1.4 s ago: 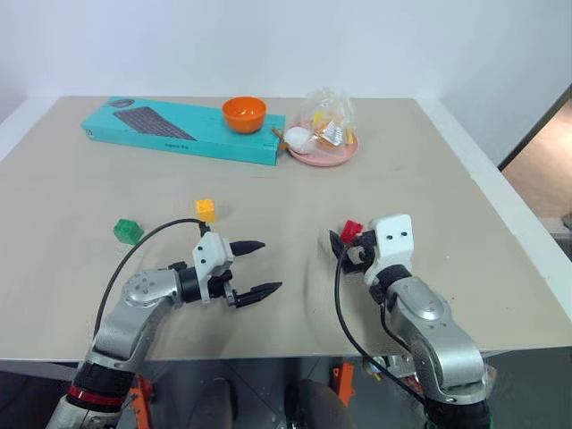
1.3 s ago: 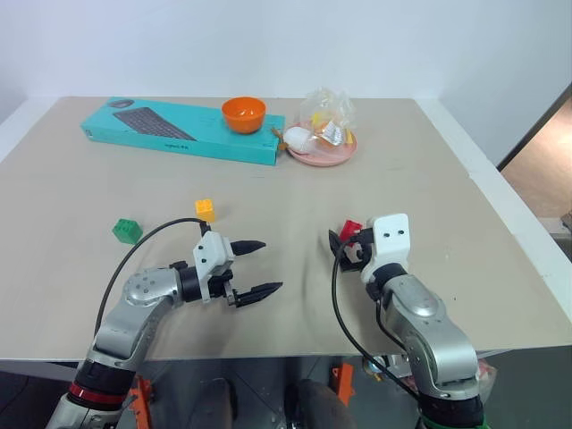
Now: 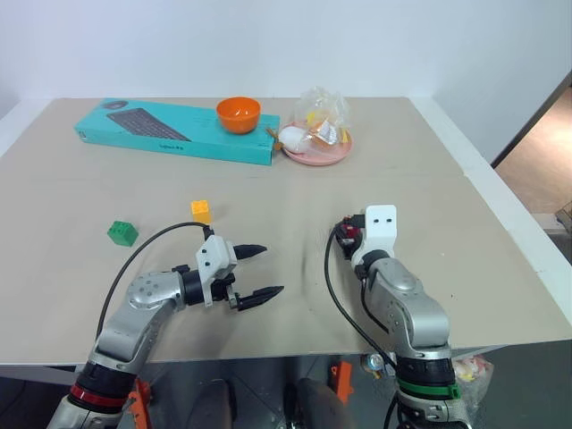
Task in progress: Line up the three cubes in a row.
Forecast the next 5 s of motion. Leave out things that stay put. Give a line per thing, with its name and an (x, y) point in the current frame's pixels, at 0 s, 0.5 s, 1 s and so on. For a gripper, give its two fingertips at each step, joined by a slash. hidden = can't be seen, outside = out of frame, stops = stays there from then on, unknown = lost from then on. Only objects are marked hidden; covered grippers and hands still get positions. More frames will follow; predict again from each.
red cube: (349, 230) (327, 226) (282, 231) (273, 238) (282, 232) (280, 238) (273, 250) (271, 260) (272, 265) stops
left gripper: (267, 248)/(284, 287) (250, 243)/(271, 276) (223, 248)/(248, 277) (224, 251)/(250, 280) (227, 248)/(253, 278) (233, 245)/(258, 276) (235, 248)/(257, 281) (232, 255)/(253, 289) (231, 260)/(251, 297) (231, 261)/(250, 300) (220, 252)/(242, 288)
right gripper: (358, 223)/(337, 230) (334, 220)/(312, 226) (283, 220)/(268, 240) (274, 225)/(261, 246) (285, 221)/(269, 237) (284, 227)/(266, 243) (273, 238)/(260, 259) (268, 247)/(262, 272) (267, 252)/(264, 279) (267, 252)/(266, 279) (266, 245)/(266, 278)

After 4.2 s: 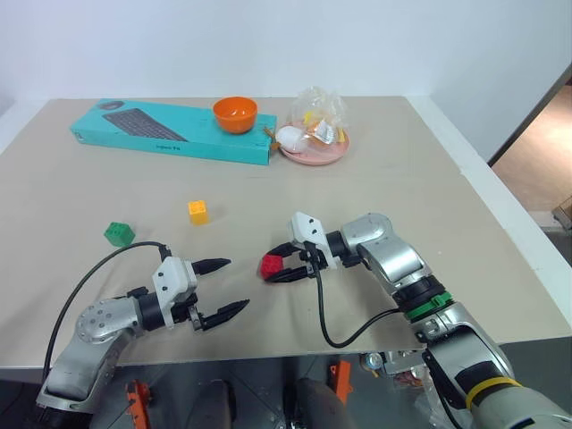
green cube: (120, 234) (120, 234) (120, 234) (120, 234) (120, 234) (120, 234) (120, 234) (161, 243) (220, 257) (237, 261) (237, 267)
left gripper: (231, 261)/(250, 300) (231, 261)/(249, 300) (213, 246)/(237, 279) (181, 224)/(214, 247) (136, 211)/(174, 225) (113, 214)/(153, 223) (106, 229)/(146, 235) (154, 242)/(175, 251) (215, 253)/(231, 267) (233, 255)/(246, 272) (233, 260)/(245, 280)
right gripper: (266, 253)/(265, 280) (267, 252)/(266, 279) (266, 240)/(266, 277) (264, 223)/(262, 266) (263, 215)/(255, 257) (264, 212)/(254, 254) (266, 211)/(255, 254) (273, 212)/(261, 256) (284, 212)/(269, 255) (288, 217)/(275, 260) (288, 225)/(278, 269)

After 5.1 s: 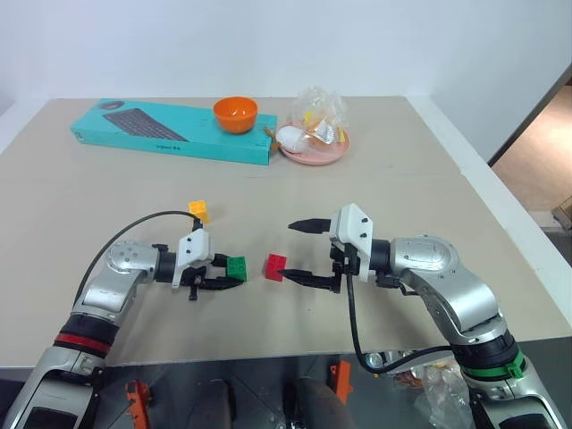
yellow cube: (198, 212) (198, 212) (198, 212) (198, 212) (198, 212) (198, 212) (198, 212) (196, 213) (197, 224) (194, 268) (200, 273)
left gripper: (232, 262)/(244, 282) (207, 232)/(225, 253) (182, 202)/(206, 225) (172, 206)/(207, 218) (174, 214)/(216, 218) (180, 212)/(222, 214) (182, 211)/(221, 213) (183, 211)/(214, 214) (189, 223)/(211, 228) (191, 262)/(206, 280) (199, 264)/(211, 285)
right gripper: (288, 226)/(278, 271) (289, 227)/(279, 272) (290, 228)/(281, 273) (293, 227)/(284, 271) (295, 225)/(286, 269) (297, 221)/(287, 264) (300, 214)/(286, 253) (301, 213)/(287, 253) (301, 214)/(288, 255) (297, 226)/(290, 269) (296, 234)/(291, 280)

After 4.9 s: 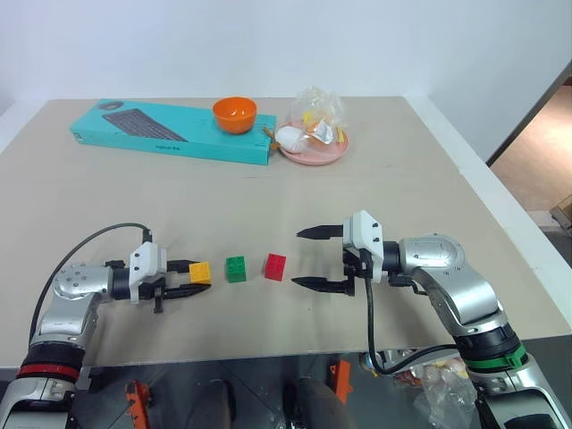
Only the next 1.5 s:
left gripper: (199, 265)/(212, 285) (197, 264)/(210, 284) (195, 257)/(201, 291) (202, 202)/(216, 240)
right gripper: (296, 234)/(290, 280) (297, 234)/(292, 279) (298, 234)/(292, 278) (302, 207)/(291, 250)

